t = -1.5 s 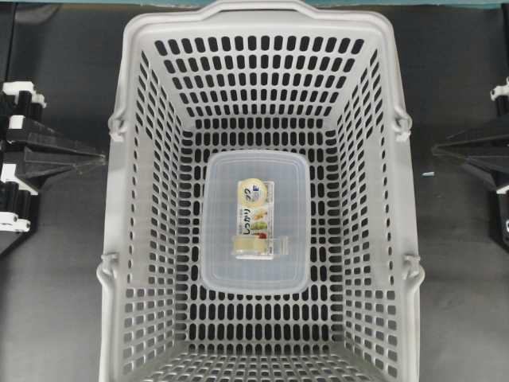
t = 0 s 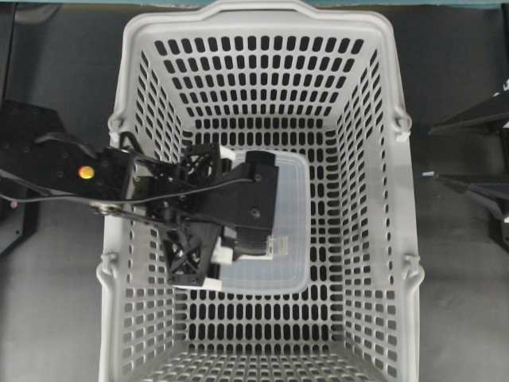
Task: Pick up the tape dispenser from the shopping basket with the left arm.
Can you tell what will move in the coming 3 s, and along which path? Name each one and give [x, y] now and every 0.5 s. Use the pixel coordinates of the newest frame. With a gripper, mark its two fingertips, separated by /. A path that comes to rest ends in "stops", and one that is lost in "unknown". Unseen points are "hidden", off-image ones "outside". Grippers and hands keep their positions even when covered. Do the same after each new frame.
clear tape dispenser with yellowish tape: [260, 246] hidden [260, 246] [261, 240] [263, 235] stops
left gripper: [243, 193]/[235, 247] [256, 218]/[250, 263] [255, 235]/[253, 255] [256, 229]/[253, 248] [257, 222]/[253, 242] stops

